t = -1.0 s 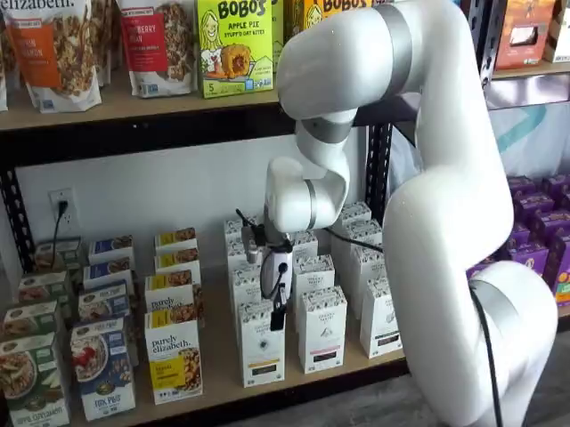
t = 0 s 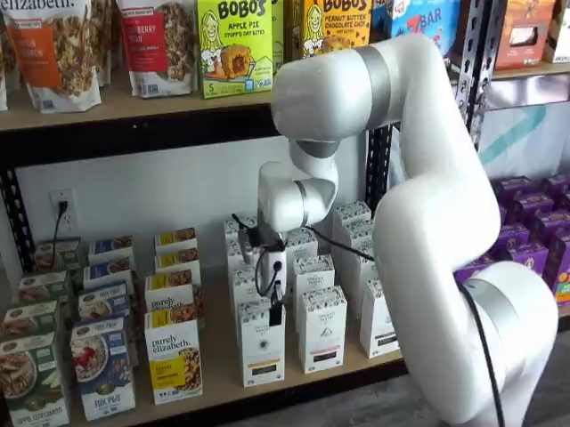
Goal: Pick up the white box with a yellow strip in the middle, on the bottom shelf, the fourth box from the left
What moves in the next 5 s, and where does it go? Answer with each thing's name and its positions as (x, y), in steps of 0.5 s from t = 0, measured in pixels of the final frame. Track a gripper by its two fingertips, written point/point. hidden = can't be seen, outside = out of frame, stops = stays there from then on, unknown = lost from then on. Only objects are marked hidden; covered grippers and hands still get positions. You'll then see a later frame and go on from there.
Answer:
gripper: (275, 320)/(267, 295) (275, 318)/(267, 293) (275, 319)/(267, 294) (277, 321)/(269, 297) (277, 323)/(270, 298) (278, 324)/(270, 298) (278, 324)/(270, 299) (272, 326)/(265, 303) (271, 327)/(264, 305) stops

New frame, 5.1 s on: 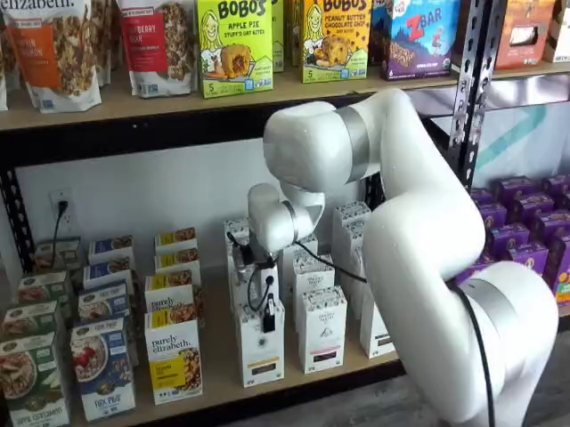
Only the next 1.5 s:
white box with yellow strip: (261, 342) (264, 348) (268, 353) (271, 357)
gripper: (268, 325)/(264, 310) (269, 332)/(265, 317) (273, 338)/(268, 322) (282, 335)/(277, 319)

